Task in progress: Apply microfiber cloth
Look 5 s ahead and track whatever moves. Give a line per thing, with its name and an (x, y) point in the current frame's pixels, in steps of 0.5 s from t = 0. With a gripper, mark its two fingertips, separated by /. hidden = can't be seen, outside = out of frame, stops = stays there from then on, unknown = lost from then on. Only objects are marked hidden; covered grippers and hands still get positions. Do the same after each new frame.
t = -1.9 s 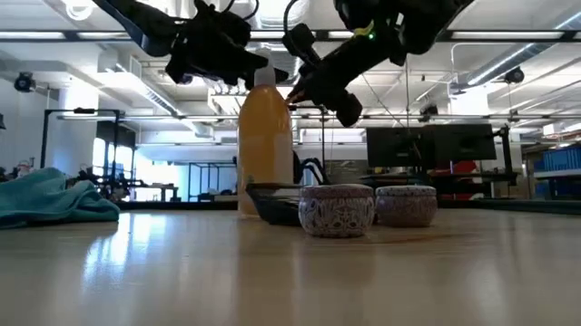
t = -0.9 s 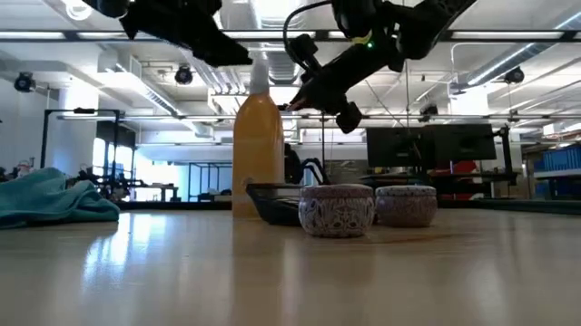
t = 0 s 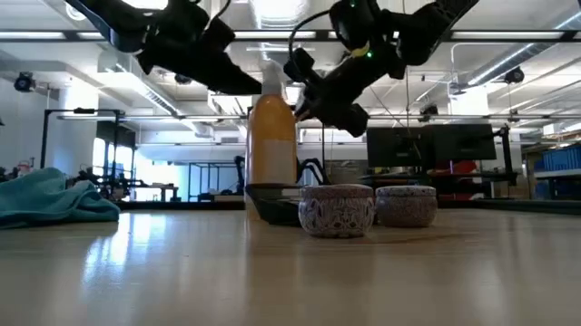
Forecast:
orange spray bottle: (271, 151) (271, 151) (271, 151) (278, 151) (280, 152) (274, 150) (273, 150) (276, 150) (269, 152) (259, 155) (257, 158)
pink phone: (292, 118) (293, 118) (295, 118) (296, 116) (294, 110) (291, 112) (290, 107) (289, 97) (307, 112) (325, 140) (303, 156)
left gripper: (261, 90)/(265, 88) (260, 88)/(263, 87) (261, 71)/(267, 87) (277, 83)/(267, 105) (280, 83)/(267, 106) (280, 79)/(263, 104) (278, 83)/(262, 106) (280, 87)/(262, 109) (271, 96)/(256, 112) (254, 109)/(246, 116) (227, 127)/(225, 122)
right gripper: (294, 114)/(299, 120) (293, 114)/(299, 120) (294, 114)/(300, 120) (295, 111)/(300, 118) (294, 105)/(300, 112) (292, 109)/(298, 116) (291, 104)/(295, 111) (286, 91)/(291, 97) (291, 98)/(299, 108) (292, 112)/(303, 128) (270, 119)/(279, 137)

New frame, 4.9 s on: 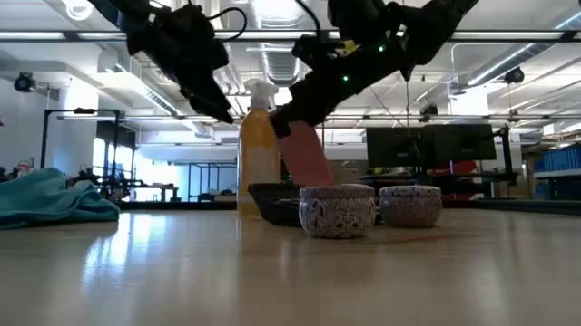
orange spray bottle: (259, 158) (251, 158) (223, 160) (205, 161) stops
teal microfiber cloth: (49, 201) (49, 201) (49, 201) (68, 202) (114, 203) (160, 204) (179, 205) (188, 206) (194, 209) (215, 208) (240, 208)
pink phone: (304, 156) (297, 159) (257, 162) (239, 160) (253, 153) (267, 146) (255, 154) (228, 147) (230, 156) (251, 155) (276, 151)
left gripper: (232, 121)/(230, 119) (206, 150)/(208, 133) (152, 174)/(158, 166) (140, 187)/(146, 186) (190, 187)/(190, 187) (240, 187)/(234, 189) (201, 182)/(197, 179) (200, 207)/(196, 208) (211, 202)/(207, 202) (214, 177)/(207, 178) (215, 149)/(204, 152)
right gripper: (271, 119)/(280, 137) (265, 122)/(274, 139) (233, 125)/(240, 142) (218, 123)/(224, 140) (229, 112)/(236, 130) (239, 101)/(248, 119) (232, 108)/(237, 127) (210, 101)/(212, 121) (209, 115)/(212, 136) (230, 118)/(234, 138) (254, 116)/(259, 135)

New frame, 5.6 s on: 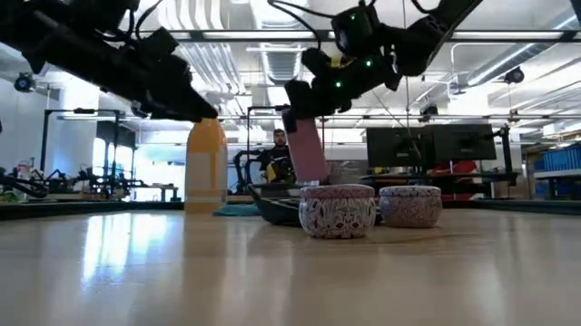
teal microfiber cloth: (271, 206) (275, 205) (277, 204) (277, 204) (310, 204) (349, 203) (378, 202) (387, 202) (374, 202) stops
pink phone: (305, 147) (307, 163) (308, 171) (310, 171) (331, 176) (357, 178) (379, 176) (380, 178) (361, 184) hidden hidden
left gripper: (217, 115)/(202, 121) (218, 118)/(203, 122) (218, 119)/(203, 122) (220, 114)/(209, 116) (221, 111)/(214, 112) (223, 107)/(213, 109) (226, 100)/(212, 104) stops
right gripper: (284, 113)/(290, 132) (282, 128)/(293, 150) (281, 135)/(294, 161) (284, 137)/(298, 163) (304, 148)/(318, 170) (327, 157)/(339, 174) (345, 162)/(357, 175) (341, 168)/(352, 179) (314, 153)/(326, 171) (331, 140)/(342, 165) (373, 175)/(383, 190)

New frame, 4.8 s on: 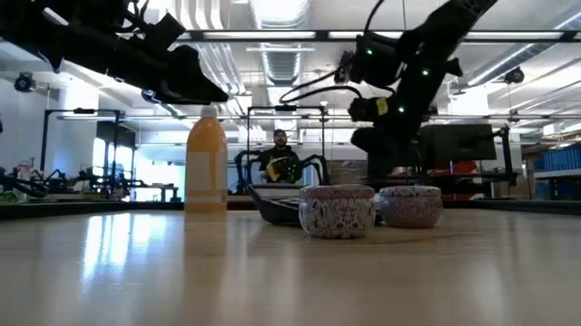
teal microfiber cloth: (374, 202) (374, 202) (374, 202) (375, 201) (376, 200) (378, 198) (371, 200) (367, 201) (374, 197) (382, 192) (382, 191)
left gripper: (228, 99)/(211, 103) (229, 98)/(211, 103) (228, 100)/(211, 105) (228, 99)/(211, 105) (228, 99)/(212, 106) (229, 99)/(212, 106) (231, 94)/(215, 103) (239, 97)/(224, 107) (266, 133)/(253, 140) (293, 169)/(283, 173) (308, 192)/(299, 193)
right gripper: (367, 168)/(374, 187) (383, 186)/(397, 195) (378, 193)/(393, 199) (373, 191)/(386, 197) (368, 190)/(379, 194) (363, 188)/(372, 192) (345, 192)/(355, 196) (334, 193)/(342, 198) (345, 187)/(352, 191) (356, 180)/(362, 184) (354, 178)/(359, 182)

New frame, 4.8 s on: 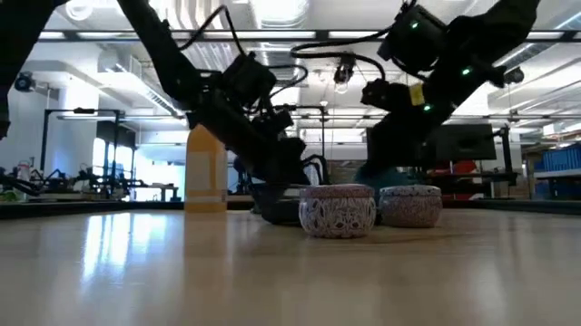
teal microfiber cloth: (386, 189) (376, 194) (367, 198) (363, 201) (366, 201) (368, 201) (363, 201) (361, 201) (368, 201) hidden hidden
left gripper: (310, 191)/(300, 193) (305, 192)/(297, 194) (300, 194)/(293, 195) stops
right gripper: (362, 176)/(368, 179) (341, 182)/(347, 186) (320, 188)/(326, 192) (309, 192)/(315, 197) (314, 194)/(320, 198) (318, 193)/(324, 197) (308, 193)/(315, 197) (303, 191)/(309, 196) (327, 189)/(334, 193) stops

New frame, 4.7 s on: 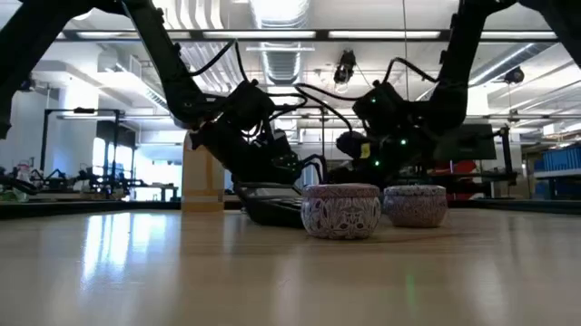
teal microfiber cloth: hidden hidden hidden (431, 202) (424, 192) (418, 184) hidden hidden (417, 204) (420, 204) (424, 205)
left gripper: (298, 195)/(290, 196) (296, 196)/(288, 197) (297, 197)/(287, 198) (301, 195)/(290, 197) (309, 191)/(295, 195) (314, 188)/(300, 194) (312, 191)/(299, 196) (317, 189)/(299, 192) (344, 187)/(326, 192) (355, 193)/(341, 197) (354, 195)/(340, 199)
right gripper: (326, 194)/(332, 198) (332, 190)/(339, 195) (364, 191)/(370, 194) (434, 196)/(440, 197) (417, 184)/(424, 186) (372, 181)/(379, 185) (337, 194)/(344, 199) (341, 196)/(348, 201) (368, 191)/(375, 195) (379, 191)/(386, 195) (387, 193)/(394, 198)

